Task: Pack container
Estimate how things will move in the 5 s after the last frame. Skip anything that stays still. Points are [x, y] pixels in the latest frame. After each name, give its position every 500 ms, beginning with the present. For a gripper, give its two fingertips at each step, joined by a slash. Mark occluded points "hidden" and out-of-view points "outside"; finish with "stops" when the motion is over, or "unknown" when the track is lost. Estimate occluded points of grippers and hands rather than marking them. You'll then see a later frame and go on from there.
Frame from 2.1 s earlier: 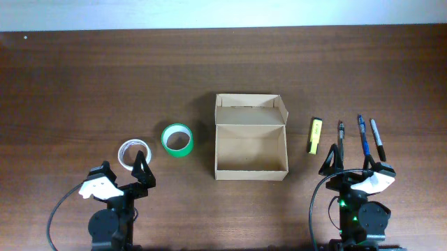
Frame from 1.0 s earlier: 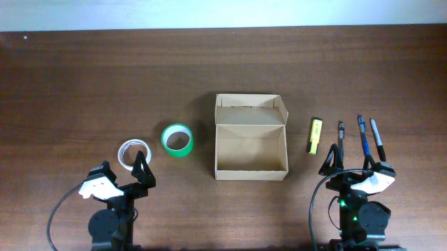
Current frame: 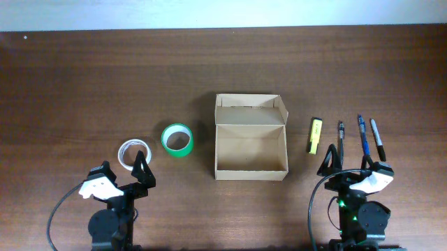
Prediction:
robot's left gripper: [107, 163]/[138, 153] [107, 163]/[138, 153] [108, 163]/[139, 153] [122, 159]/[153, 155] [88, 140]/[136, 143] [97, 130]/[142, 131] [105, 146]/[146, 147] [138, 111]/[173, 114] [188, 128]/[207, 134] [179, 131]/[197, 137] [183, 134]/[196, 139]
robot's right gripper: [334, 147]/[365, 156] [311, 160]/[341, 166] [327, 130]/[366, 125] [329, 151]/[370, 138] [315, 162]/[350, 153] [304, 170]/[342, 155] [315, 136]/[360, 126] [383, 69]/outside [381, 71]/outside [372, 75]/[436, 77] [370, 76]/[434, 78]

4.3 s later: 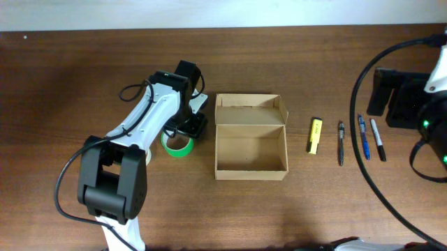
green tape roll: [177, 140] [177, 137] [177, 134] [197, 135] [231, 139] [266, 143] [260, 147] [245, 151] [233, 155] stops
robot's left gripper: [180, 131]/[199, 138] [180, 131]/[198, 137] [190, 135]/[190, 136] [185, 99]/[185, 100] [217, 73]/[218, 74] [282, 140]/[282, 141] [265, 167]/[265, 167] [240, 162]/[244, 166] [242, 154]/[248, 160] [188, 92]/[207, 100] [151, 139]/[169, 139]
robot's right gripper: [378, 73]/[443, 76] [370, 76]/[434, 78] [370, 76]/[434, 78] [370, 76]/[434, 78] [384, 80]/outside [407, 93]/outside [402, 92]/outside [397, 92]/outside stops

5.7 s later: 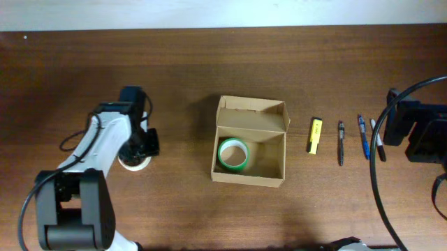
white tape roll: [134, 155] [134, 155] [134, 160] hidden hidden hidden [246, 159] [239, 162] stops
robot's left gripper: [139, 159]/[154, 155] [138, 152]/[151, 148] [147, 160]/[153, 159] [150, 159]/[151, 159] [174, 85]/[175, 85] [264, 142]/[264, 142] [255, 167]/[255, 167] [245, 172]/[246, 172] [241, 161]/[252, 173] [210, 70]/[239, 92] [62, 77]/[126, 83]
robot's right gripper: [391, 93]/outside [387, 92]/outside [387, 93]/outside [386, 93]/outside [386, 93]/outside [386, 93]/outside [386, 93]/outside [386, 93]/outside [386, 93]/outside [376, 99]/[441, 97] [343, 115]/[390, 116]

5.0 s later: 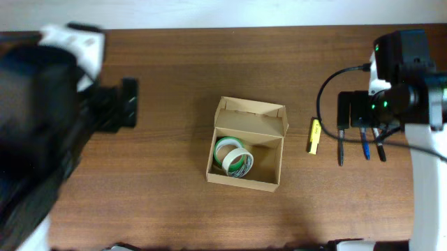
yellow highlighter: [315, 136] [315, 136] [315, 136] [315, 136] [315, 136] [316, 136] [319, 137] [323, 131] [335, 99] [275, 122] [260, 156]
robot's left gripper: [71, 74]/[132, 81] outside/[52, 144] outside/[67, 138] stops
robot's right gripper: [342, 115]/[390, 114] [322, 124]/[358, 128] [302, 137]/[329, 143] [305, 124]/[333, 130] [306, 138]/[333, 143] [310, 140]/[331, 144] [317, 141]/[323, 142] [319, 140]/[322, 141] [343, 95]/[347, 96] [270, 131]/[272, 129] [256, 160]/[257, 159]

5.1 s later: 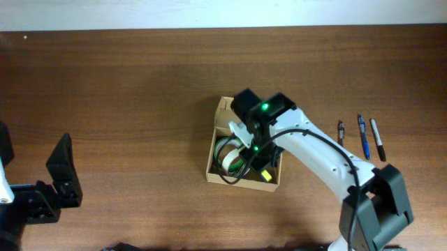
yellow highlighter: [256, 165] [261, 170] [265, 170] stops
robot's right gripper: [258, 169]/[259, 168] [259, 177]/[266, 172] [259, 148]/[270, 142] [354, 110]/[374, 113] [353, 124]/[371, 125] [338, 148]/[351, 149] [331, 154]/[344, 154] [337, 156]/[350, 157] [339, 156]/[345, 157] [338, 159]/[341, 159] [337, 161]/[337, 161]

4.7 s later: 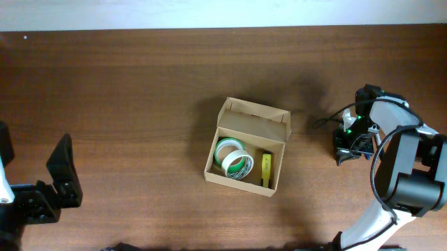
green tape roll: [230, 154] [230, 154] [230, 154] [230, 154] [230, 154] [233, 150] [238, 143] stops
white tape roll: [237, 165] [237, 165] [237, 165] [237, 165] [237, 165] [239, 160] [242, 154] stops
open cardboard box: [248, 147] [248, 147] [248, 147] [248, 147] [248, 147] [252, 144] [257, 139] stops
dark grey pen: [341, 144] [342, 137] hidden [249, 123] [254, 140] [259, 154] [262, 160] stops
robot's right gripper: [339, 159]/[339, 159] [340, 151]/[340, 151] [302, 95]/[302, 94] [236, 149]/[236, 149] [254, 172]/[255, 172] [272, 165]/[272, 165] [265, 162]/[276, 155] [316, 88]/[341, 85] [367, 124]/[390, 129] [368, 122]/[389, 122] [361, 125]/[380, 124]

